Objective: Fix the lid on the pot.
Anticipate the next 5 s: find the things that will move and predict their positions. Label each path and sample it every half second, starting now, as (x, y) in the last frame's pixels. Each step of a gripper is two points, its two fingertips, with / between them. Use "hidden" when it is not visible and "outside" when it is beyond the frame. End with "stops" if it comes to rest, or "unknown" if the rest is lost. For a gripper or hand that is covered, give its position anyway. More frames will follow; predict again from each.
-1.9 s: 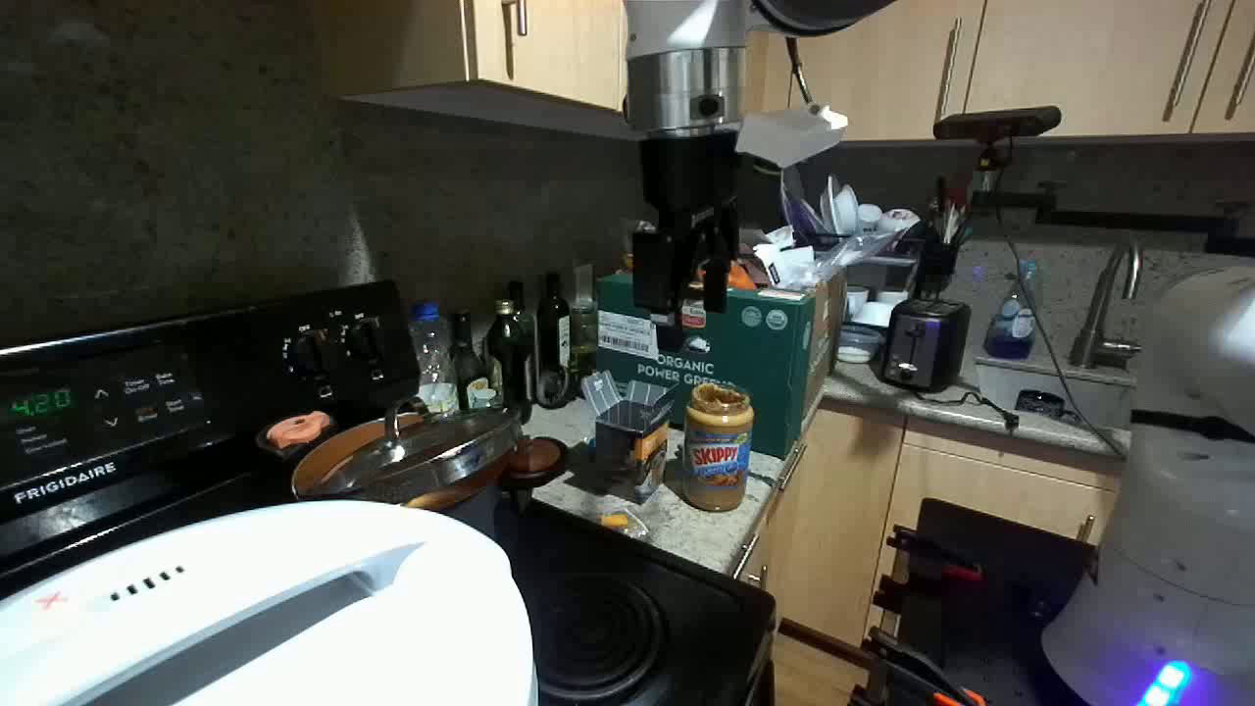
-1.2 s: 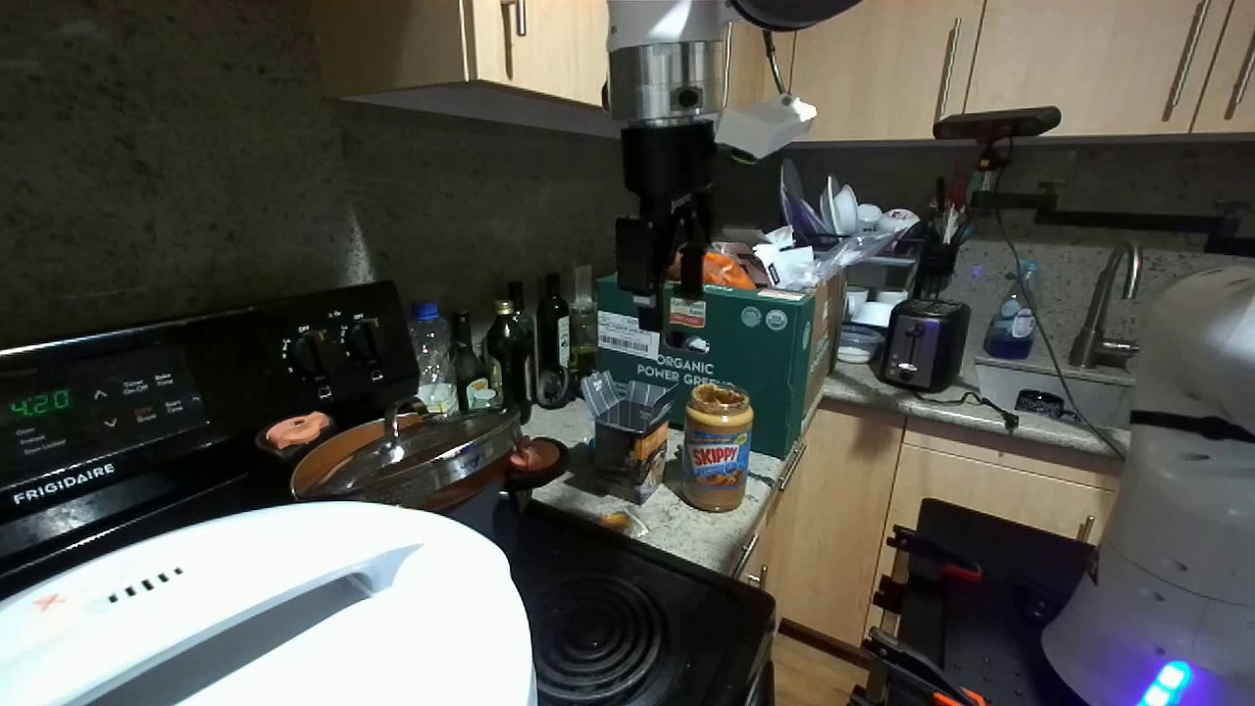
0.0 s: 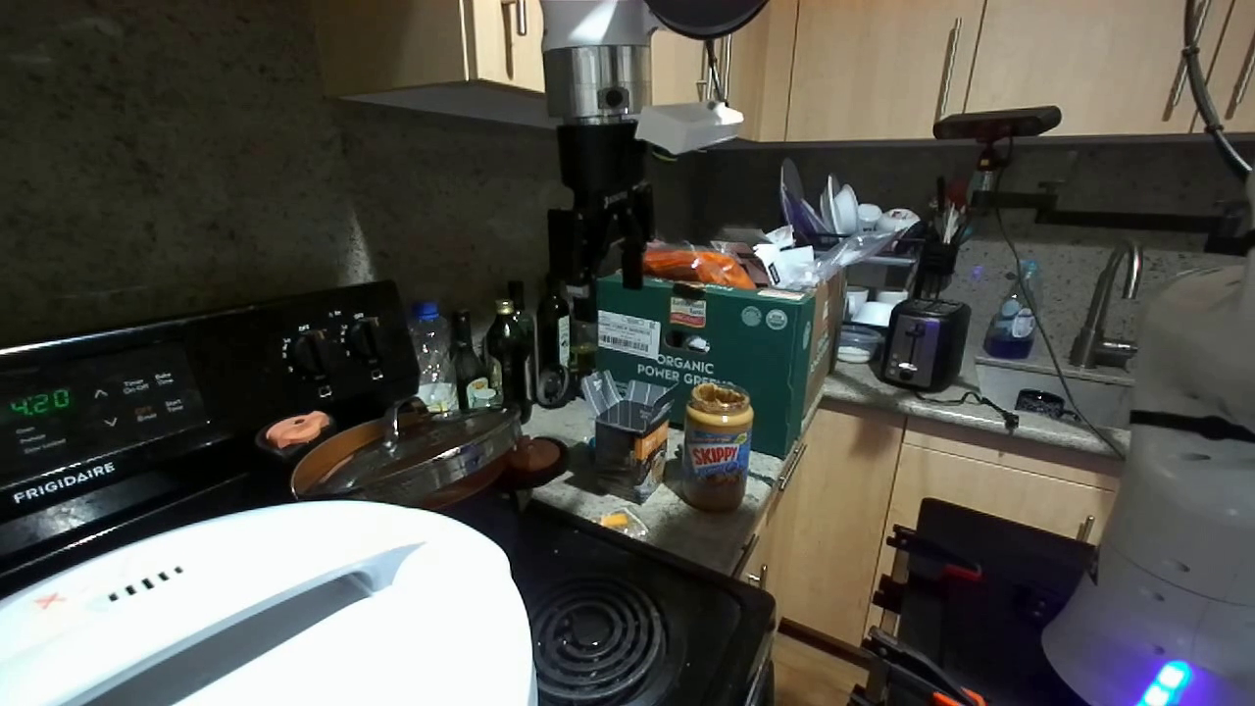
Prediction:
gripper: (628, 289)/(586, 318) (586, 298)/(537, 322) (520, 313)/(478, 341) (482, 323)/(440, 351) (478, 333)/(420, 362) (479, 336)/(419, 366) (474, 365)/(397, 394) (452, 383)/(367, 409) (442, 395)/(357, 418) (431, 414)/(378, 431) (412, 419)/(396, 424)

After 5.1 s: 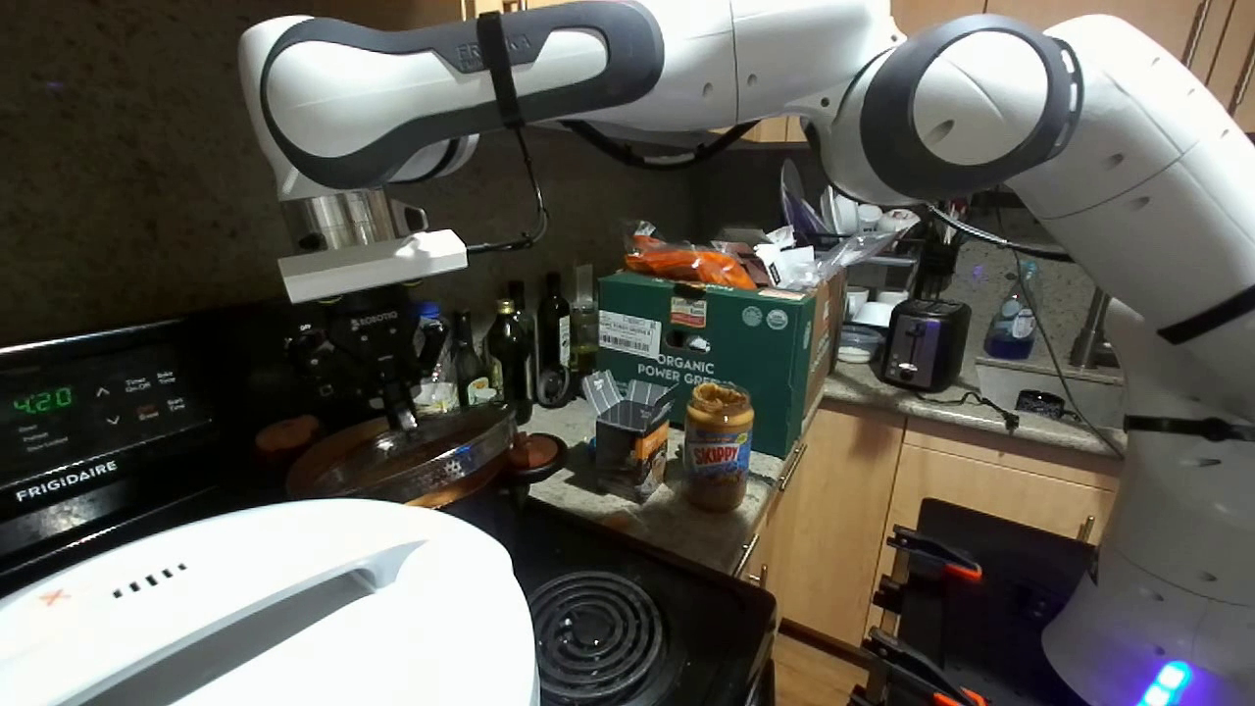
glass lid with metal handle: (412, 453) (399, 447) (387, 441) (372, 437) (354, 437) (350, 424) (375, 419) (389, 436) (392, 444) stops
gripper: (409, 419)/(396, 424) (401, 407)/(387, 412) (390, 398)/(376, 402) (371, 394)/(356, 397) (365, 397)/(350, 400) (359, 373)/(342, 376) (383, 369)/(367, 373) (402, 400)/(387, 403) (404, 412)/(390, 415) stops

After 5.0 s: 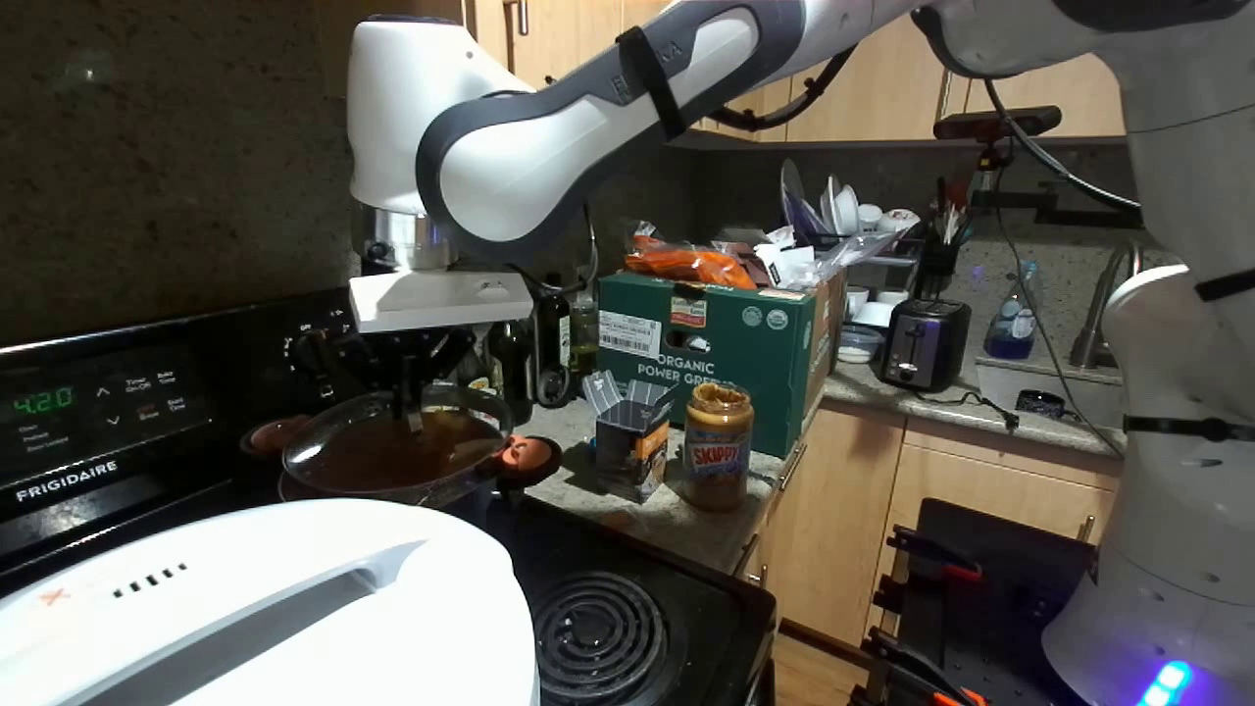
glass lid with metal handle: (398, 441) (389, 443) (386, 443) (381, 447) (380, 447) (381, 445) (383, 442) (384, 438) (372, 446) stops
gripper: (411, 408)/(397, 411) (404, 409)/(390, 412) (400, 408)/(386, 410) (394, 412)/(380, 415) (394, 413)/(381, 416) (400, 410)/(386, 414) (408, 408)/(394, 411) (399, 405)/(386, 409) (390, 410)/(376, 413) stops

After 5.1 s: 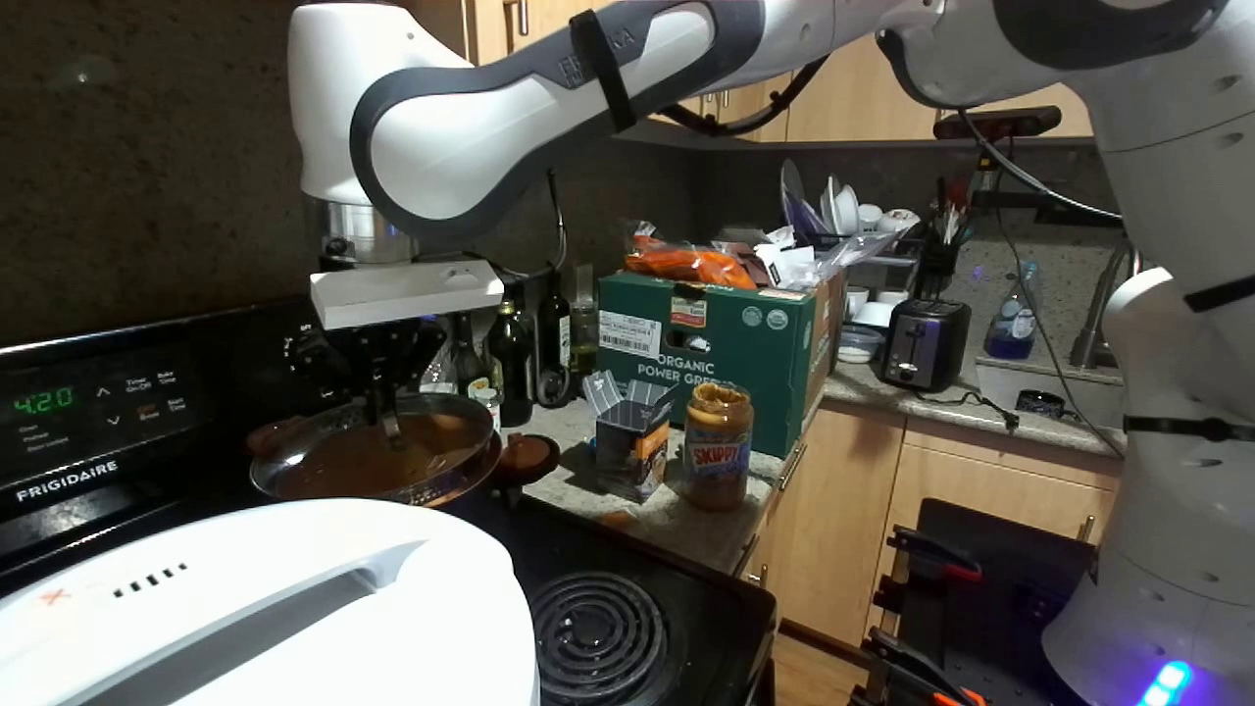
glass lid with metal handle: (371, 449) (375, 447) (380, 445) (380, 447) (380, 448) (380, 449) (381, 450) (390, 454) (398, 458) stops
gripper: (386, 414)/(372, 418) (392, 410)/(378, 414) (394, 411)/(380, 414) (394, 414)/(380, 417) (394, 415)/(381, 418) (394, 415)/(381, 418) (396, 415)/(383, 418) (403, 417)/(390, 420) (413, 423)/(400, 426) (413, 429)/(400, 432) (417, 432)/(397, 437)

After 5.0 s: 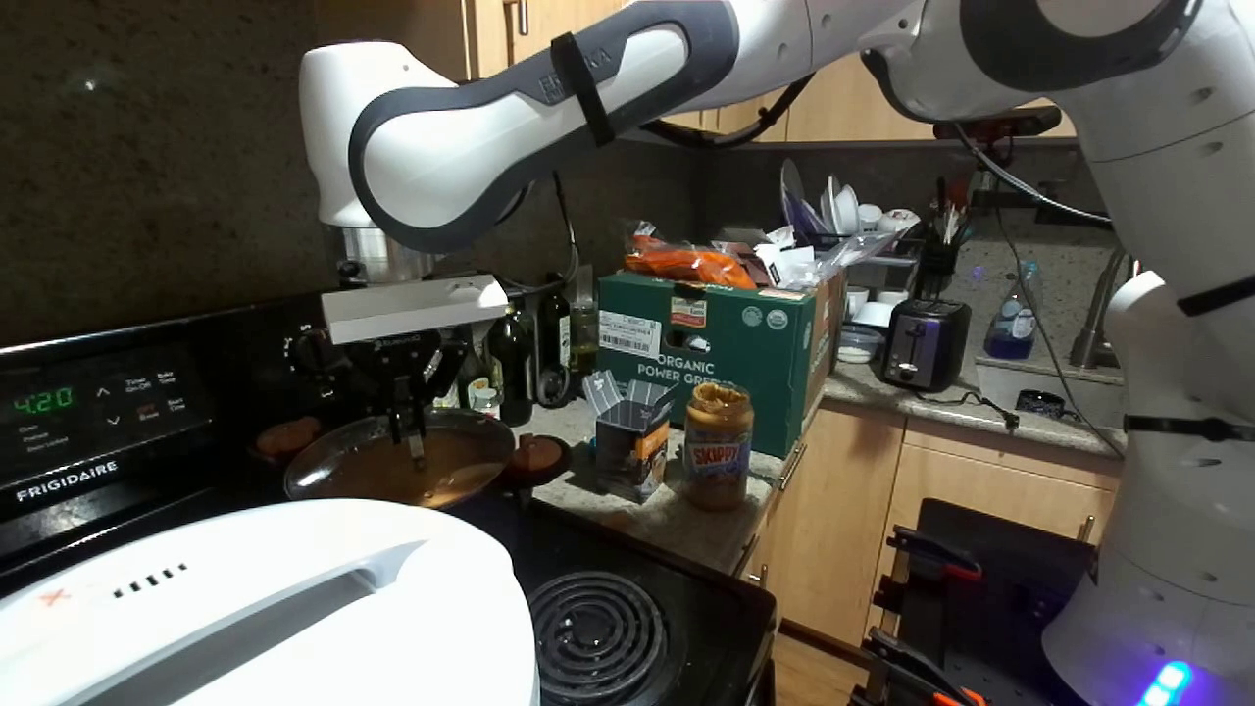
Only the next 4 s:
gripper: (417, 432)/(397, 437) (420, 391)/(349, 408) (427, 330)/(332, 352) (429, 288)/(334, 309) (472, 299)/(385, 324) (537, 344)/(460, 378) (604, 379)/(538, 416) (638, 403)/(584, 445) (644, 406)/(591, 445)

